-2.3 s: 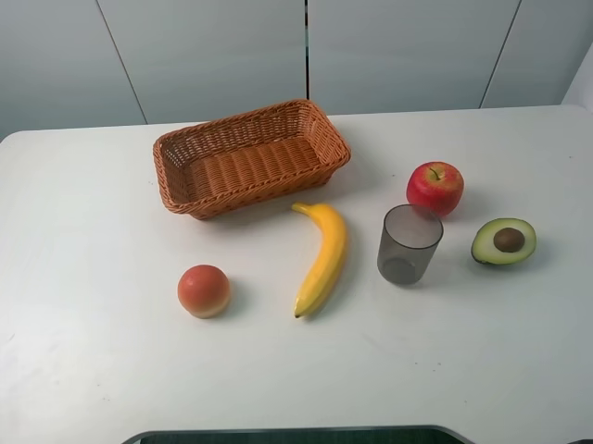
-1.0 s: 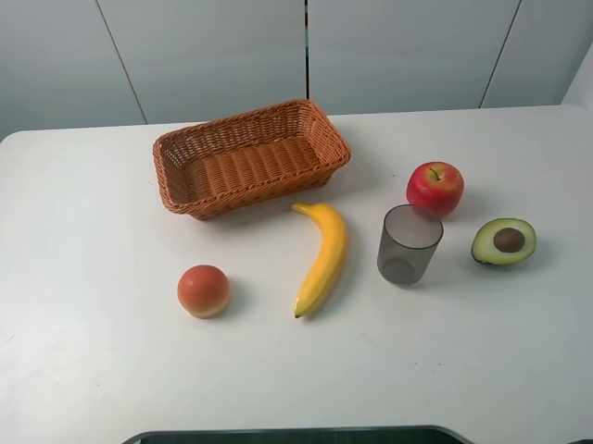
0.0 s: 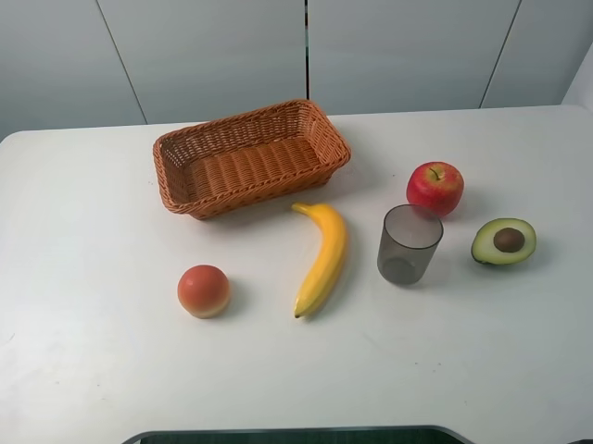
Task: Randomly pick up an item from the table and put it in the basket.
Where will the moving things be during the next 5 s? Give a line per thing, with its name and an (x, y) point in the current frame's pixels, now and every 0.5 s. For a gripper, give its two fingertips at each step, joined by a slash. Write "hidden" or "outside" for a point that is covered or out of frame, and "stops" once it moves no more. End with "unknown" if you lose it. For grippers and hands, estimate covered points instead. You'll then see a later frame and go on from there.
black robot gripper: outside outside (511, 18)/(591, 43) (505, 26)/(587, 49) (441, 71)/(524, 80) (375, 123)/(454, 122) (309, 175)/(385, 165) (276, 219)/(348, 202) (289, 240)/(355, 220) (298, 245)/(354, 227) (308, 242)/(342, 231)

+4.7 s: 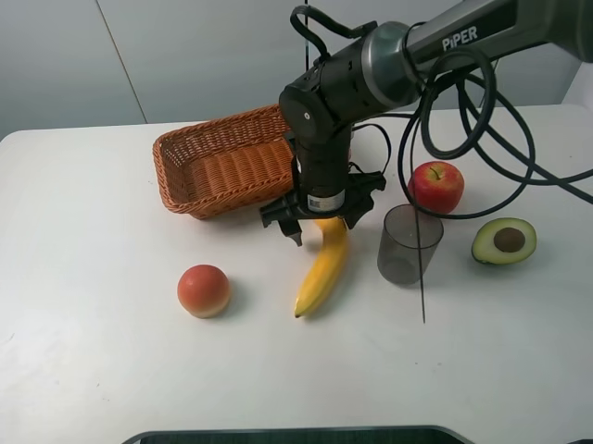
yellow banana: (326, 257) (321, 261) (320, 265) (328, 239) (304, 125) (276, 76) (266, 91) (268, 119) (267, 154) (267, 160) (267, 160)
black robot gripper: (300, 245)/(351, 228) (311, 242)/(339, 233) (309, 247)/(337, 237) (310, 220)/(338, 205) (283, 108)/(305, 91) (265, 69)/(280, 55) (258, 93)/(269, 76) (258, 121)/(268, 104) (252, 144)/(265, 114) (254, 119)/(268, 84) (309, 100)/(361, 66)

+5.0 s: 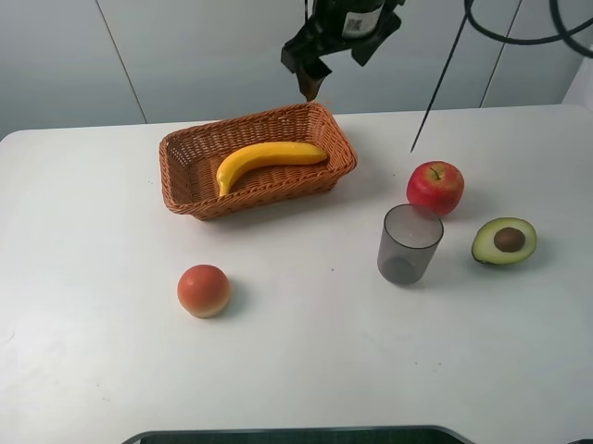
black robot gripper: (309, 100)/(361, 66) (424, 82)/(495, 65) (546, 101)/(591, 106) outside outside outside outside outside outside outside outside

